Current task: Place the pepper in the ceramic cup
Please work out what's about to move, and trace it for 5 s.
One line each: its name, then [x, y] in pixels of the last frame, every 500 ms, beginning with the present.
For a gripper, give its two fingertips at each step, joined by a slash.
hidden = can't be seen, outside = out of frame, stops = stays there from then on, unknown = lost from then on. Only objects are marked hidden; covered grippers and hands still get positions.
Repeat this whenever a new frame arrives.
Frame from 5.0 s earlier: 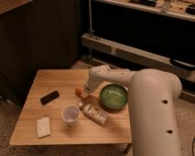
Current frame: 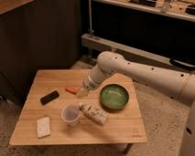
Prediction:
red pepper: [72, 91] [72, 92] [71, 93] [70, 94] [70, 95] [69, 96] [69, 97] [68, 97] [68, 99] [68, 100] [68, 103]
robot's right gripper: [77, 94]/[77, 93] [77, 95]/[77, 94] [76, 96]/[76, 95] [75, 97]/[76, 95] [75, 98]/[75, 97] [74, 99]/[75, 97] [74, 99]/[74, 98] [74, 100]/[74, 99] [73, 101]/[74, 100] [73, 103]/[73, 102] [74, 106]/[74, 105]

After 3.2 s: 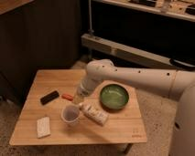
red pepper: [69, 97] [68, 98] [67, 99] [68, 101] [68, 103] [68, 104] [68, 104] [68, 105] stops
robot's right gripper: [74, 100]/[74, 98] [74, 100]/[74, 99] [73, 101]/[73, 100] [73, 104]/[73, 103] [73, 107]/[74, 106] [72, 111]/[73, 108] stops

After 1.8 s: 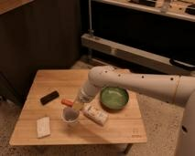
red pepper: [68, 103] [68, 103] [68, 104] [68, 104] [68, 105] [69, 105] [69, 106] [69, 106] stops
robot's right gripper: [74, 106]/[74, 105] [73, 109]/[73, 108] [72, 113]/[74, 106] [73, 110]/[73, 108] [73, 110]/[73, 108] [73, 110]/[73, 108] [72, 113]/[74, 107] [73, 110]/[74, 108] stops

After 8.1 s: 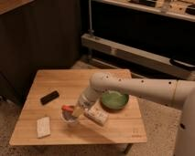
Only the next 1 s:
robot's right gripper: [73, 114]/[74, 108] [73, 119]/[74, 103] [73, 120]/[72, 103]

